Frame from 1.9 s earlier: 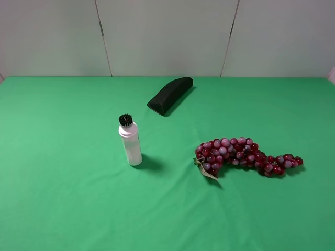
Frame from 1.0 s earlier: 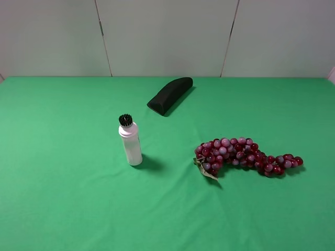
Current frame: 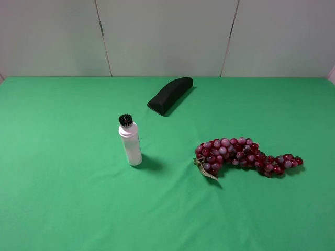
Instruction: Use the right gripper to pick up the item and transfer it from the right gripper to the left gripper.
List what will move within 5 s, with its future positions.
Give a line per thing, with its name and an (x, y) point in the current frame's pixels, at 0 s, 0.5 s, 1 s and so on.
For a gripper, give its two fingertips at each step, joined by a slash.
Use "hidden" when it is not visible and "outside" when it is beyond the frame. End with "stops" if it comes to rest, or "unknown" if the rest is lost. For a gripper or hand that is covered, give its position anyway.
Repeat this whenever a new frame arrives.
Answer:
bunch of red grapes: (242, 156) (242, 156) (242, 156) (242, 156) (243, 156) (243, 157) (244, 157) (244, 156) (242, 149) (243, 114) (230, 94)
right gripper: outside (332, 139)/(333, 137) (267, 159)/(270, 156) (255, 161)/(260, 151) (247, 163)/(254, 149) (245, 164)/(252, 151) (244, 165)/(250, 154) (244, 164)/(248, 156) (245, 149)/(249, 141) (246, 111)/(249, 104) (232, 86)/(236, 79)

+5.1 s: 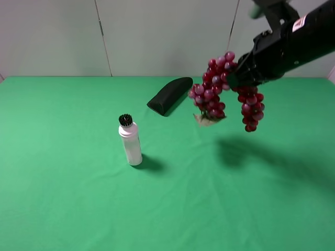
bunch of red grapes: (226, 90) (216, 78) (202, 82) (189, 85) (183, 87) (184, 88) (184, 88) (185, 89) (187, 90) stops
left gripper: outside outside outside outside (33, 75)/(42, 118) (84, 64)/(91, 108) (127, 70)/(136, 114) (145, 66)/(161, 107) (151, 68)/(169, 106) (166, 77)/(179, 115) (174, 66)/(187, 104)
right gripper: (228, 81)/(232, 74) (219, 63)/(223, 57) (207, 67)/(211, 61) (195, 72)/(199, 65) (189, 74)/(193, 68) (189, 75)/(194, 68) (189, 75)/(194, 68) (190, 76)/(194, 70) stops

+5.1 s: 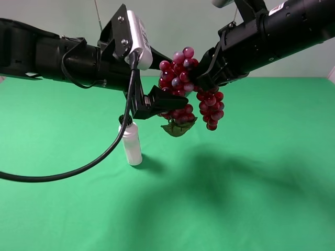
bunch of red grapes: (188, 92) (188, 92) (188, 92) (189, 93) (187, 95) (186, 97) (185, 99) stops
left gripper: (175, 64)/(188, 101) (176, 69)/(189, 105) (183, 84)/(196, 110) (185, 84)/(194, 99) stops
right gripper: (190, 78)/(195, 72) (190, 78)/(195, 72) (190, 79)/(195, 72) (191, 79)/(195, 73) (184, 82)/(196, 71) (184, 80)/(198, 69) (201, 87)/(214, 75) (245, 84)/(255, 71) outside outside outside

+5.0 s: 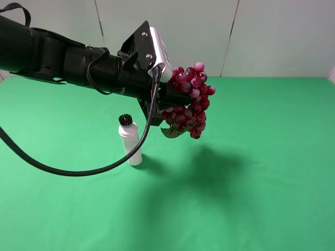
bunch of red grapes: (187, 100) (187, 100) (187, 100) (187, 100) (187, 100) (187, 100) (186, 98) (172, 68) (110, 51) (85, 78) (88, 101)
left gripper: (185, 86)/(193, 100) (185, 86)/(193, 100) (185, 86)/(193, 100) (185, 86)/(193, 100) (185, 86)/(193, 100) (185, 86)/(193, 100) (184, 84)/(192, 98) (170, 54)/(178, 65) (111, 38)/(119, 44) (87, 63)/(95, 67) (91, 86)/(99, 90)

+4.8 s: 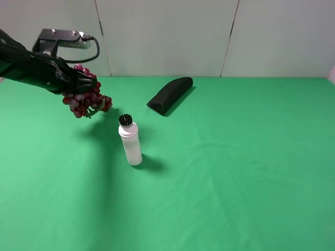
bunch of red grapes: (86, 95) (90, 109) (91, 116) (90, 117) (87, 117) stops
left gripper: (89, 79)/(97, 83) (93, 96)/(102, 99) (82, 99)/(105, 109) (79, 89)/(104, 99) (73, 69)/(91, 75) (58, 81)/(61, 84) outside outside outside outside outside

